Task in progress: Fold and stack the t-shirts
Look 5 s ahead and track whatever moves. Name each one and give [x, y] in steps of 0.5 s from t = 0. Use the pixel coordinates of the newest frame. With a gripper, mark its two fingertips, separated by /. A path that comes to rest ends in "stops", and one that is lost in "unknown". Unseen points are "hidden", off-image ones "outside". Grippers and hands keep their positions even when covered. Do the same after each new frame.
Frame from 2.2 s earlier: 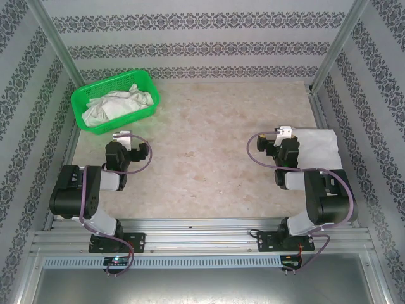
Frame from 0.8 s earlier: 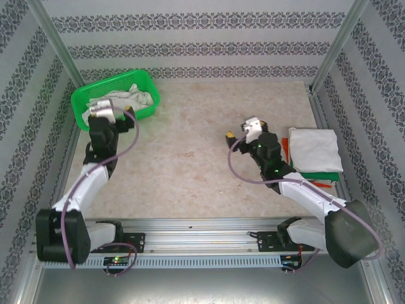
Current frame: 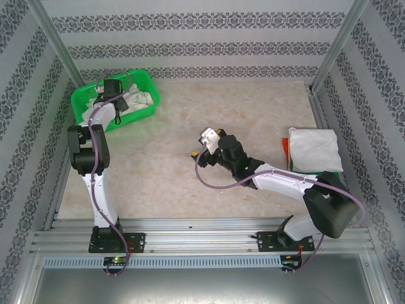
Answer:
white t-shirt: [118, 105] [119, 94] [137, 84] [162, 91] [160, 114] [159, 129] [172, 144] [184, 145] [191, 143] [209, 136] [224, 127]
robot's left gripper: [108, 111]/[119, 105] [108, 91]/[109, 91] [135, 52]/[136, 52] [164, 67]/[165, 67] [162, 92]/[163, 92] [145, 95]/[156, 91] [149, 140]/[165, 131] [151, 173]/[160, 162] [163, 150]/[163, 150] [154, 85]/[154, 85] [146, 77]/[146, 77]
robot's right gripper: [195, 150]/[212, 135] [196, 152]/[213, 137] [200, 148]/[219, 136] [204, 145]/[223, 135] [182, 136]/[197, 127] [195, 114]/[195, 114] [214, 116]/[214, 116] [221, 123]/[221, 123] [235, 111]/[235, 111] [278, 80]/[278, 80] [294, 78]/[294, 78]

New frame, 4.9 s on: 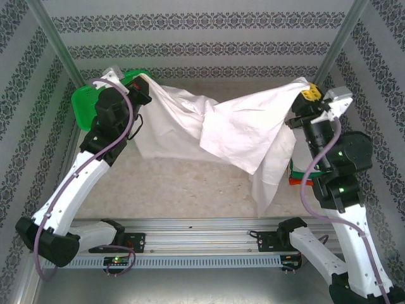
white t-shirt: [224, 130] [225, 116] [225, 101] [224, 132] stops
robot's left gripper: [141, 78]/[141, 78] [160, 56]/[160, 56] [149, 83]/[158, 76] [141, 134]/[160, 122] [147, 92]/[165, 87] [156, 100]/[162, 99] [156, 106]/[159, 107] [148, 111]/[152, 112] [134, 109]/[157, 108] [145, 133]/[165, 127] [121, 145]/[139, 135]
robot's right gripper: [299, 82]/[300, 82] [276, 48]/[276, 48] [282, 76]/[283, 76] [258, 134]/[278, 138] [237, 141]/[257, 141] [236, 139]/[256, 139] [236, 138]/[255, 138] [236, 138]/[255, 138] [236, 141]/[256, 142] [208, 141]/[222, 137] [180, 138]/[189, 133]

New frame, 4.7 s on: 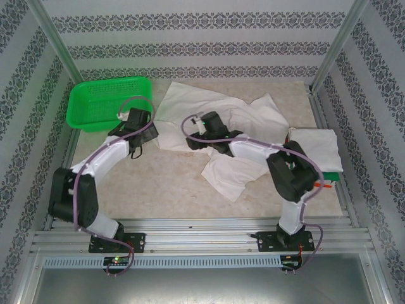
white t-shirt: [224, 132] [224, 132] [224, 132] [224, 132] [224, 132] [222, 137] [219, 144] stops
robot's left gripper: [130, 139]/[150, 130] [121, 146]/[140, 136] [123, 147]/[141, 136] [124, 147]/[142, 137] [124, 147]/[143, 137] [126, 147]/[143, 135] [131, 148]/[148, 136] [168, 135]/[187, 134] [178, 143]/[190, 145] [178, 145]/[188, 147] [183, 146]/[183, 146]
robot's right gripper: [190, 139]/[203, 133] [182, 137]/[188, 134] [188, 138]/[189, 138] [185, 137]/[190, 135] [189, 138]/[189, 138] [186, 146]/[186, 146] [180, 184]/[182, 180] [210, 154]/[224, 150] [217, 154]/[231, 152] [214, 155]/[228, 153] [213, 157]/[227, 155]

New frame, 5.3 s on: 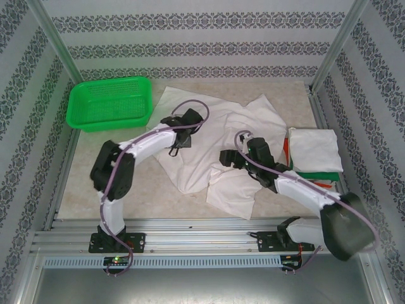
white t-shirt: [219, 146] [216, 146] [215, 138] [214, 131] [214, 129] [214, 129] [214, 132] stops
robot's left gripper: [175, 141]/[175, 141] [144, 165]/[144, 165] [139, 177]/[139, 177] [149, 166]/[149, 166] [141, 165]/[141, 165] [139, 164]/[139, 164] [137, 164]/[137, 164] [137, 162]/[137, 162] stops
robot's right gripper: [222, 153]/[238, 154] [232, 157]/[247, 160] [230, 132]/[243, 138] [232, 112]/[245, 118] [254, 153]/[268, 161] [258, 167]/[262, 170] [268, 176]/[270, 177] [265, 165]/[276, 172] [259, 166]/[268, 172] [267, 161]/[267, 161] [265, 163]/[277, 171]

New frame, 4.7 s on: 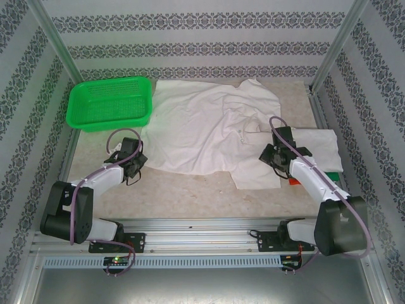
white t-shirt: [216, 132] [216, 133] [216, 132] [217, 120] [215, 119] [217, 119] [215, 101] [210, 103] [216, 127] [220, 99] [220, 67]
robot's left gripper: [137, 161]/[137, 161] [137, 160]/[137, 160] [137, 160]/[137, 160] [132, 140]/[132, 140] [111, 109]/[111, 109] [134, 94]/[134, 94] [134, 72]/[134, 72] [82, 62]/[82, 62] [109, 66]/[109, 66] [143, 59]/[143, 59] [127, 9]/[127, 9]
robot's right gripper: [269, 158]/[269, 158] [264, 167]/[276, 175] [264, 173]/[264, 173] [277, 143]/[277, 143] [296, 107]/[296, 107] [282, 92]/[282, 92] [277, 67]/[277, 67] [308, 59]/[308, 59] [298, 60]/[298, 60] [276, 58]/[276, 58] outside

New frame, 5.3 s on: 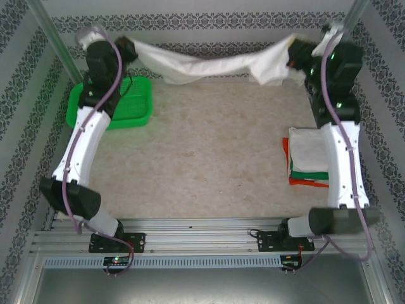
white t-shirt: [218, 65] [215, 123] [216, 130] [216, 136] stops
robot's left gripper: [125, 39]/[125, 39] [139, 146]/[139, 146] [134, 160]/[134, 160] [123, 170]/[134, 156] [147, 147]/[165, 137] [153, 150]/[170, 140] [147, 150]/[164, 139] [125, 167]/[134, 153] [132, 173]/[136, 165] [132, 172]/[136, 166] [132, 172]/[134, 169]
robot's right gripper: [294, 39]/[294, 39] [264, 149]/[264, 149] [270, 170]/[270, 170] [266, 170]/[281, 180] [251, 134]/[267, 141] [256, 126]/[269, 136] [258, 121]/[272, 132] [259, 120]/[277, 129] [260, 124]/[278, 133] [262, 132]/[282, 141] [262, 137]/[282, 146]

